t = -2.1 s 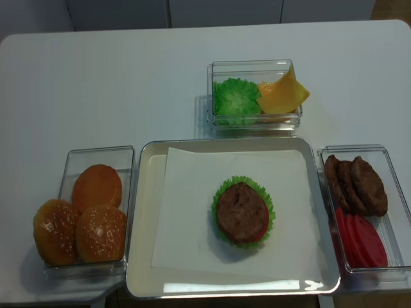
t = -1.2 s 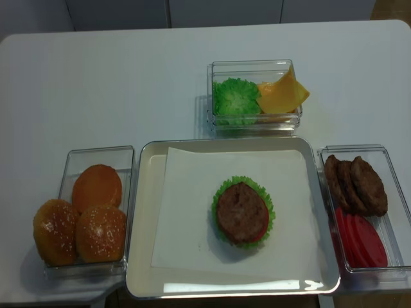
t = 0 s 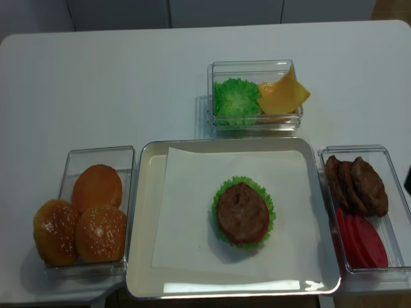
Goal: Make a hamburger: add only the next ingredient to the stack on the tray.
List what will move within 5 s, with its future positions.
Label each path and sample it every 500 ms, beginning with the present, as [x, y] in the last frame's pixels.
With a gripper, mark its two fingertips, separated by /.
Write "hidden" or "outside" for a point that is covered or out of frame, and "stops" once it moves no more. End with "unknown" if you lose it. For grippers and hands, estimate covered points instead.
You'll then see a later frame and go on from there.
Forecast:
yellow cheese slice: [283, 96] [283, 96] [283, 96] [283, 96] [283, 96] [283, 96] [286, 92] [298, 85] [313, 102] [317, 149] [302, 178]
black robot gripper: [405, 186]/[410, 198] [343, 106]/[366, 119] [304, 75]/[328, 88] [294, 91]/[314, 103] [293, 94]/[306, 103] [297, 95]/[301, 99] [299, 86]/[302, 89] [305, 68]/[308, 71] [317, 73]/[320, 76] [322, 118]/[325, 122] [308, 148]/[310, 151]

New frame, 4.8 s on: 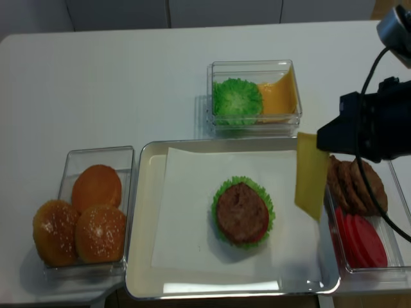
yellow cheese slice: [311, 176] [288, 181] [261, 186] [242, 190] [234, 198] [237, 200] [244, 201] [251, 205] [251, 207] stops
black robot gripper: [317, 146]/[320, 149] [294, 152]/[296, 155] [264, 157]/[266, 160] [241, 164]/[244, 167] [238, 173]/[241, 175] [246, 175]/[249, 178] [255, 178]/[257, 180] [258, 181]/[260, 184] [254, 183]/[256, 185] [250, 185]/[253, 187] [253, 188]/[256, 190]

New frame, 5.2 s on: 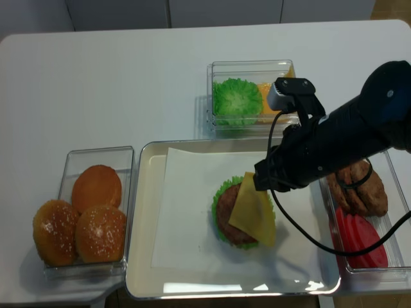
black robot gripper: [256, 188]/[258, 190] [257, 189]/[262, 191] [252, 190]/[272, 193] [251, 189]/[274, 193] [263, 186]/[285, 191] [316, 193]/[335, 200] [375, 240]/[389, 246] outside outside outside outside

